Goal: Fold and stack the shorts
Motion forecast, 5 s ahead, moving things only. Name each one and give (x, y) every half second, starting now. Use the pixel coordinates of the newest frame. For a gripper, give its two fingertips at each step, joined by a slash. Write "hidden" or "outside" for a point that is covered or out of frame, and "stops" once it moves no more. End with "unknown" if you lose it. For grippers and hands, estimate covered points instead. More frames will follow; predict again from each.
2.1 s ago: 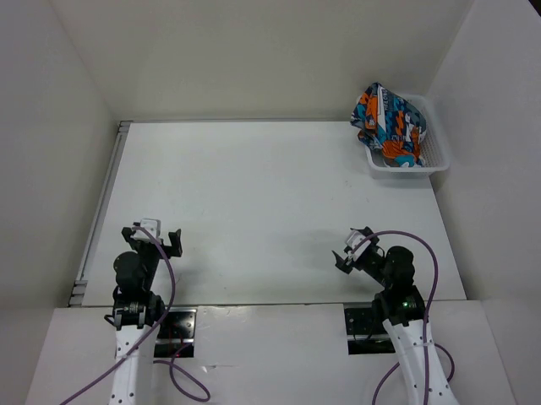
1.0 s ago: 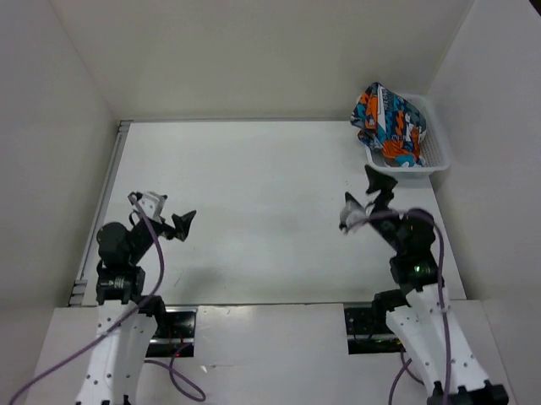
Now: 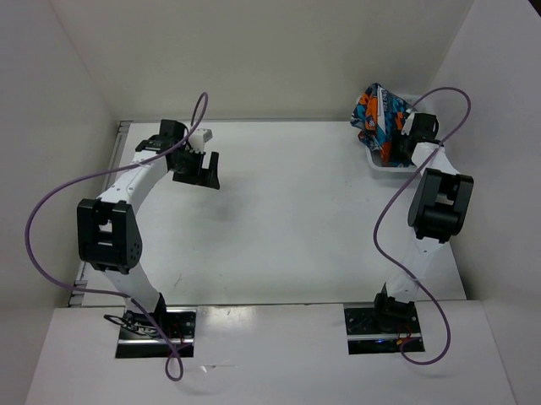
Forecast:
blue and orange patterned shorts: (389, 126) (386, 118) (351, 136) (293, 191) (282, 193) (288, 188) (288, 188) (285, 189) (245, 199) (227, 210) (242, 216)
robot's left gripper: (196, 183)/(219, 187) (196, 181)/(218, 185) (186, 161)/(211, 167) (153, 171)/(182, 175) (168, 206)/(194, 211) (129, 209)/(159, 207) (131, 212)/(161, 210) (131, 212)/(161, 210) (131, 196)/(160, 195) (154, 194)/(181, 196) (169, 194)/(195, 198)
robot's right gripper: (390, 158)/(401, 160) (401, 141)/(401, 141) (360, 25)/(360, 25) (247, 154)/(266, 131) (255, 225)/(258, 205) (239, 252)/(240, 229) (233, 255)/(233, 244) (235, 247)/(235, 247) (201, 154)/(201, 154) (292, 184)/(292, 184) (299, 200)/(299, 200)

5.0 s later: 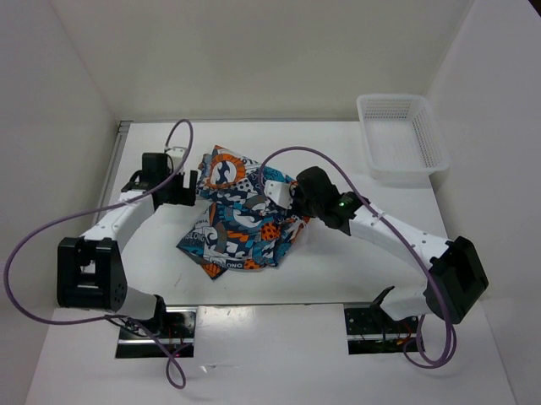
blue and orange patterned shorts: (242, 216) (242, 216) (246, 139) (243, 90) (238, 131) (246, 211) (253, 193) (245, 157) (230, 103) (208, 114) (188, 177)
robot's left gripper: (169, 194)/(195, 198) (190, 193)/(208, 196) (196, 131)/(196, 131) (118, 10)/(118, 10) (148, 84)/(148, 84) (157, 159)/(157, 159) (161, 129)/(161, 129) (150, 127)/(150, 127) (96, 29)/(96, 29) (106, 92)/(106, 92) (76, 107)/(76, 107)
robot's right gripper: (299, 200)/(299, 200) (303, 201)/(303, 201) (300, 138)/(300, 138) (315, 23)/(315, 23) (258, 107)/(258, 107) (318, 197)/(318, 197) (311, 132)/(311, 132) (306, 129)/(306, 129) outside (251, 85)/(251, 85) (282, 172)/(282, 172)

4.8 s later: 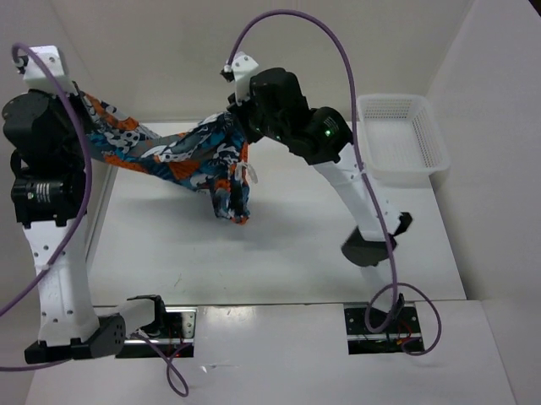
blue and orange patterned shorts: (176, 159) (203, 190) (215, 174) (223, 150) (211, 120) (187, 97) (198, 139) (213, 181) (228, 193) (240, 206) (241, 219)
robot's left gripper: (77, 96)/(77, 96) (86, 113)/(86, 113) (106, 103)/(106, 103) (118, 81)/(118, 81) (106, 43)/(106, 43) outside outside (158, 61)/(158, 61) (188, 78)/(188, 78) (176, 158)/(176, 158) (159, 203)/(159, 203)
robot's right gripper: (238, 122)/(238, 122) (283, 165)/(283, 165) (298, 124)/(298, 124) (306, 108)/(306, 108) (297, 89)/(297, 89) (305, 84)/(305, 84) (290, 126)/(290, 126) (294, 147)/(294, 147) (320, 142)/(320, 142) (310, 180)/(310, 180) (308, 213)/(308, 213)

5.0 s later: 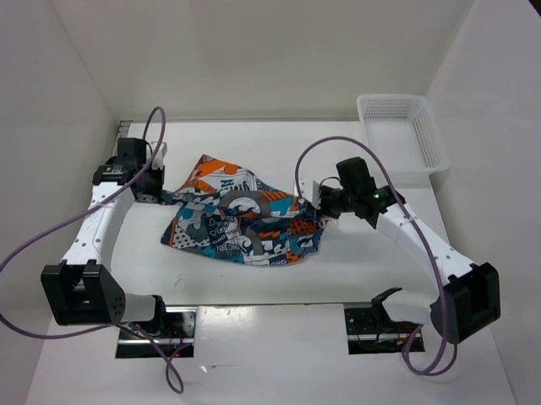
blue and orange patterned shorts: (242, 218) (228, 236) (233, 240) (234, 241) (235, 242) (235, 243) (241, 234) (249, 220) (246, 209) (238, 202) (237, 199)
robot's left gripper: (160, 201)/(160, 201) (159, 237)/(159, 237) (147, 247)/(147, 247) (131, 262)/(154, 259) (166, 211)/(191, 212) (181, 209)/(188, 210) (179, 187)/(179, 187) (179, 172)/(196, 173) (198, 202)/(198, 202) (195, 170)/(195, 170) (193, 178)/(193, 178)
robot's right gripper: (310, 209)/(310, 209) (298, 268)/(298, 268) (306, 265)/(306, 265) (309, 276)/(299, 245) (307, 227)/(317, 212) (301, 238)/(307, 224) (309, 211)/(309, 211) (303, 174)/(319, 155) (308, 195)/(316, 184) (305, 220)/(305, 220) (292, 206)/(294, 200)

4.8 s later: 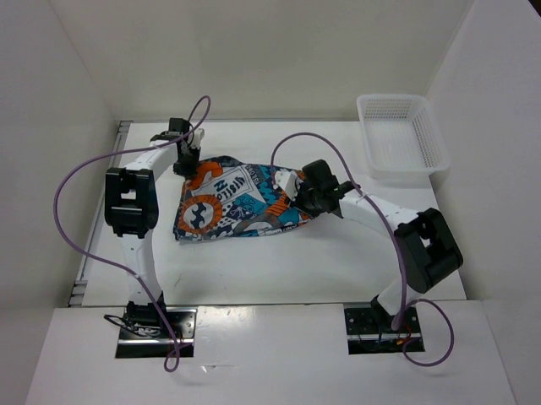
blue and orange patterned shorts: (237, 200) (237, 198) (238, 198) (240, 199) (241, 199) (241, 199) (265, 198) (289, 184) (300, 174) (286, 181) (277, 181)
robot's left gripper: (193, 178)/(193, 178) (190, 177)/(190, 177) (175, 172)/(196, 175) (201, 135)/(226, 142) (252, 202)/(268, 214) (253, 207)/(269, 219) (243, 191)/(262, 203) (227, 186)/(247, 196) (246, 186)/(257, 191) (252, 187)/(252, 187) (245, 184)/(245, 184)
robot's right gripper: (298, 211)/(300, 206) (301, 224)/(301, 224) (303, 226)/(307, 217) (309, 191)/(323, 189) (310, 201)/(323, 200) (310, 199)/(310, 199) (336, 187)/(336, 187) (357, 156)/(357, 156) (339, 149)/(339, 149) (286, 162)/(286, 162) (264, 174)/(264, 174)

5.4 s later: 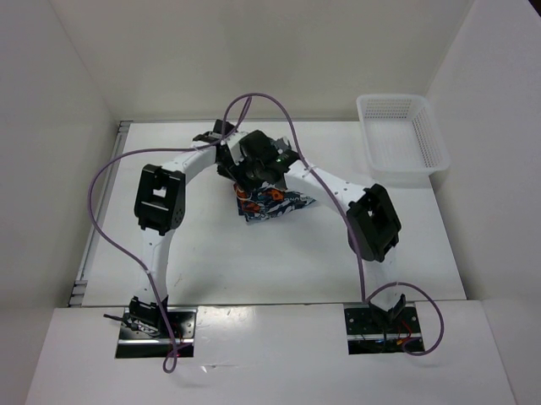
robot's left gripper: (240, 181)/(240, 181) (225, 163)/(238, 166) (242, 179)/(256, 184) (243, 181)/(243, 181) (245, 165)/(245, 165) (241, 174)/(241, 174) (222, 158)/(241, 164) (227, 178)/(245, 184) (241, 194)/(250, 197) (244, 201)/(244, 201) (236, 207)/(236, 207)
robot's right gripper: (239, 188)/(248, 178) (256, 199)/(261, 188) (265, 202)/(270, 191) (267, 193)/(267, 193) (258, 187)/(258, 187) (254, 209)/(254, 207) (237, 189)/(241, 174) (281, 143)/(293, 137) (280, 148)/(292, 145) (287, 152)/(294, 152) (285, 139)/(285, 139)

